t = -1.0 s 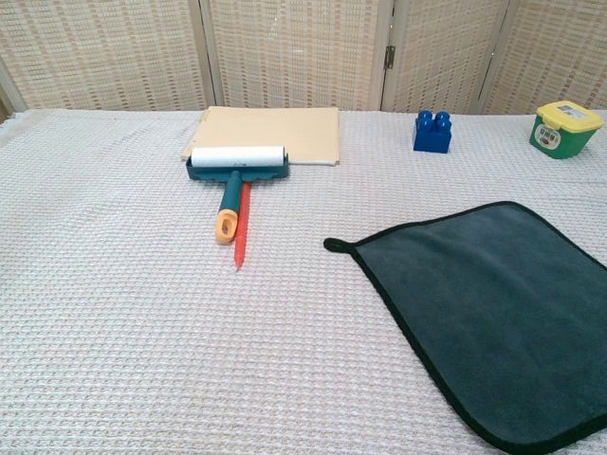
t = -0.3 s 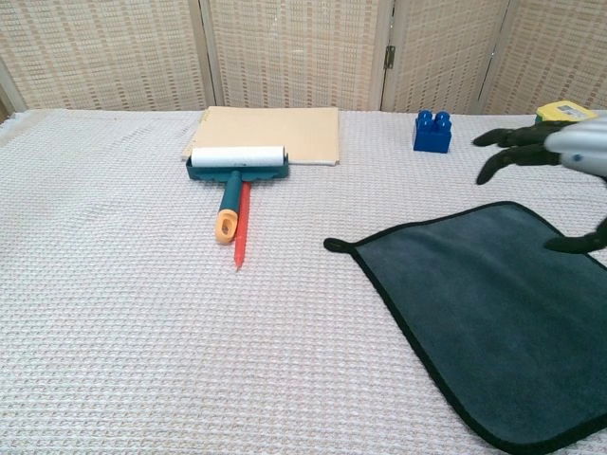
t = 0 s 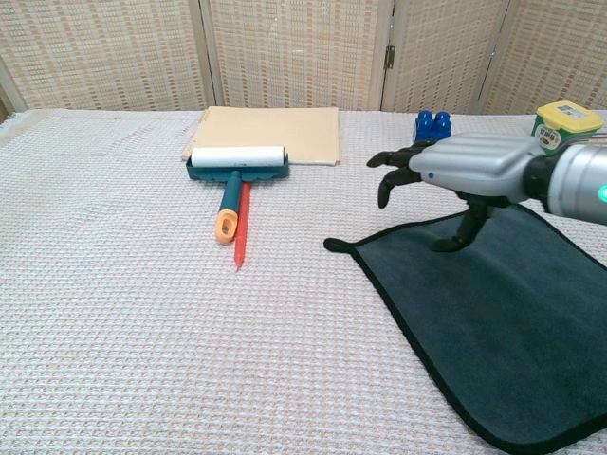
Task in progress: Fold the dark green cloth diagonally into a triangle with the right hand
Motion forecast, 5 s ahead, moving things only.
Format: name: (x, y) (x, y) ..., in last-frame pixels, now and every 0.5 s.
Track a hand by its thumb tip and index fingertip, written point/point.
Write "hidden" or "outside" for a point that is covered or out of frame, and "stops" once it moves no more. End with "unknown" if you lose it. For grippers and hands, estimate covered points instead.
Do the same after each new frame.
dark green cloth with yellow underside: (515, 317) (515, 317) (515, 317) (515, 317) (516, 315) (515, 312) (524, 320) (538, 328) (554, 329) (566, 329) (574, 329)
five-fingered robot hand: (433, 247)/(382, 206) (367, 252)/(336, 230) (356, 259)/(329, 244) (358, 256)/(346, 246) (358, 253)/(351, 245) (355, 241)/(349, 231) (432, 251)/(430, 240) (540, 283)/(539, 271) outside outside outside

